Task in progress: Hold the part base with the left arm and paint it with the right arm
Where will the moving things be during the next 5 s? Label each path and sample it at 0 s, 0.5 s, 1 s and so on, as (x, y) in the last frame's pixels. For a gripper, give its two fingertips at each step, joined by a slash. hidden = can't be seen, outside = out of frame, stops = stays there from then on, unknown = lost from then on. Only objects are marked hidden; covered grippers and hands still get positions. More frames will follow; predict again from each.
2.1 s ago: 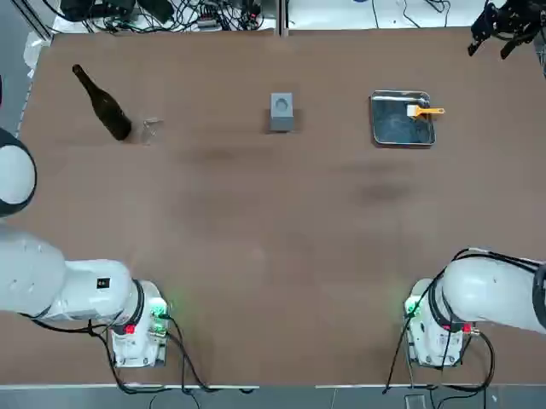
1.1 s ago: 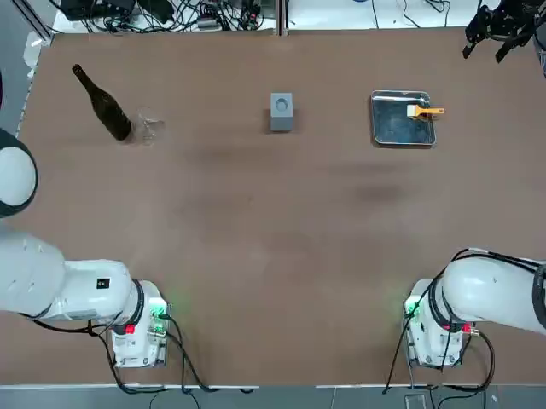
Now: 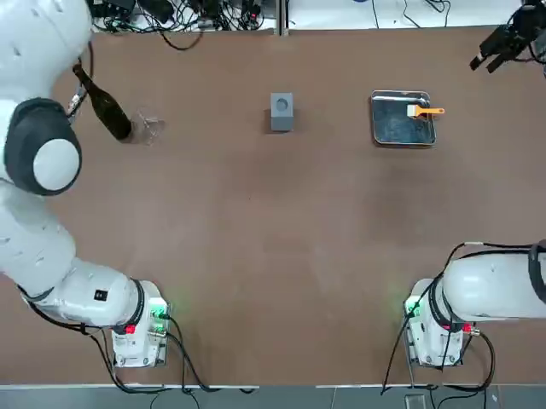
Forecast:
orange-handled paintbrush: (424, 111) (424, 111) (424, 111) (424, 111) (424, 111) (424, 111) (424, 111) (423, 111) (422, 111) (422, 110) (428, 97)
left gripper: (216, 23)/(220, 20) (253, 74)/(256, 70) (257, 88)/(262, 82) (267, 100)/(272, 95) (270, 104)/(275, 99) (272, 106)/(278, 102) stops
right gripper: (472, 68)/(489, 72) (470, 60)/(478, 74) (462, 74)/(466, 90) (452, 87)/(453, 106) (450, 94)/(450, 110) (445, 98)/(446, 113) (440, 104)/(441, 115) (438, 107)/(438, 114) (436, 109)/(436, 113) (436, 109)/(436, 112) (443, 93)/(444, 96)

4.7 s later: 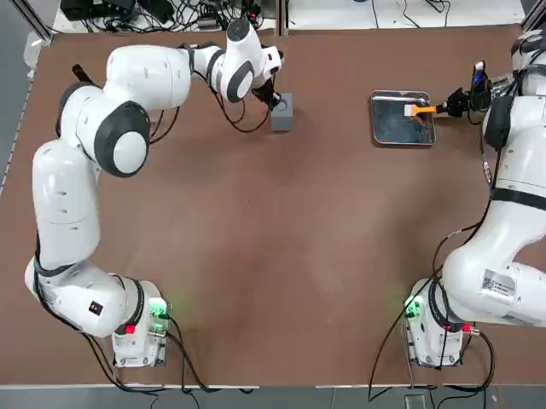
orange-handled paintbrush: (421, 110) (432, 88) (434, 76) (431, 82) (425, 98) (420, 106) (406, 112) (395, 116) (389, 118) (392, 115) (410, 107)
right gripper: (436, 107)/(436, 111) (447, 83)/(449, 86) (446, 68)/(449, 71) (441, 71)/(444, 74) (432, 87)/(435, 89) (424, 95)/(428, 97) (411, 99)/(414, 101) (400, 102)/(403, 104) (394, 104)/(398, 106) (399, 101)/(402, 103) (417, 94)/(421, 96)

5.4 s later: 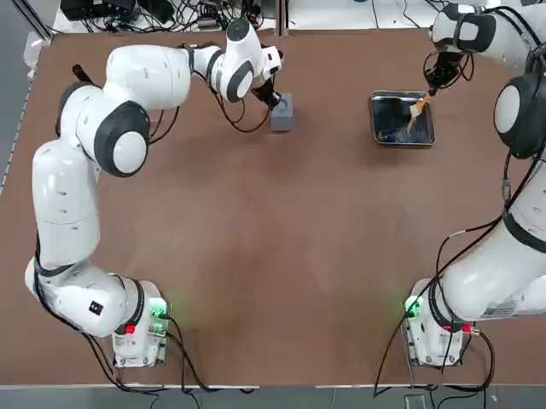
orange-handled paintbrush: (421, 104) (430, 94) (400, 84) (373, 75) (355, 65) (338, 55) (329, 67) (322, 79) (317, 87) (311, 92) (309, 101)
right gripper: (428, 94)/(432, 95) (436, 83)/(439, 84) (407, 73)/(410, 75) (380, 64)/(383, 66) (364, 58)/(366, 61) (349, 52)/(350, 55) (341, 65)/(342, 69) (335, 78)/(335, 83) (330, 86)/(330, 90) (322, 91)/(322, 95) (322, 101)/(322, 105)

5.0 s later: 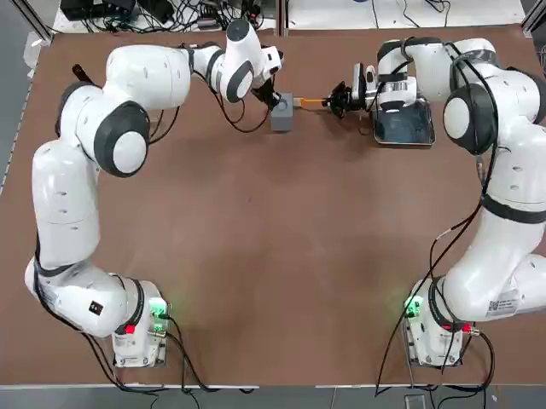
orange-handled paintbrush: (309, 101) (308, 107) (306, 114) (305, 122) (304, 125) (305, 119) (305, 112) (305, 102) (305, 90) (313, 80) (335, 65)
right gripper: (322, 101)/(322, 105) (321, 106)/(321, 110) (319, 112)/(319, 116) (318, 119)/(318, 124) (317, 123)/(317, 127) (317, 118)/(317, 122) (318, 110)/(318, 114) (318, 101)/(318, 105) (318, 89)/(318, 94) (326, 80)/(326, 84) (347, 62)/(348, 66)

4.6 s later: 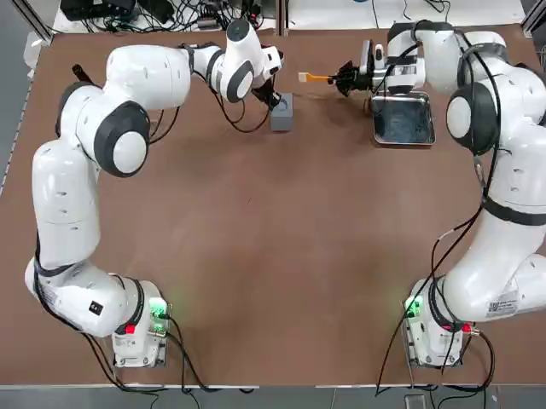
orange-handled paintbrush: (315, 78) (340, 61) (372, 71) (400, 84) (417, 101) (420, 113) (422, 116) stops
left gripper: (273, 108)/(280, 102) (273, 108)/(280, 102) (269, 94)/(274, 88) (248, 72)/(252, 67) (222, 53)/(225, 48) outside outside outside outside outside outside
right gripper: (328, 78)/(328, 82) (352, 58)/(353, 62) (385, 65)/(387, 69) (415, 76)/(417, 80) (431, 93)/(433, 96) (434, 104)/(437, 108) (436, 109)/(438, 113) (436, 112)/(439, 116) (436, 112)/(439, 116) (437, 110)/(443, 116) (439, 103)/(451, 110)

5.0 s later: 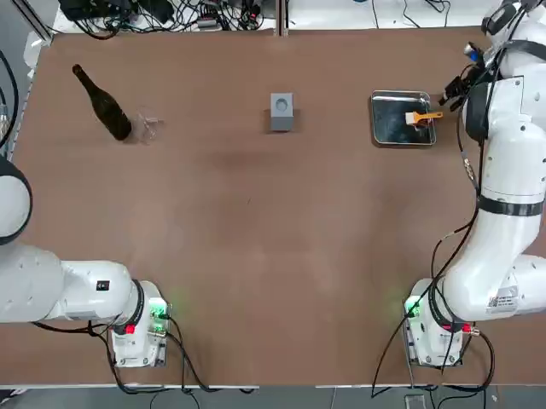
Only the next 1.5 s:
right gripper: (439, 103)/(451, 110) (450, 78)/(467, 84) (456, 40)/(479, 42) (449, 38)/(477, 40)

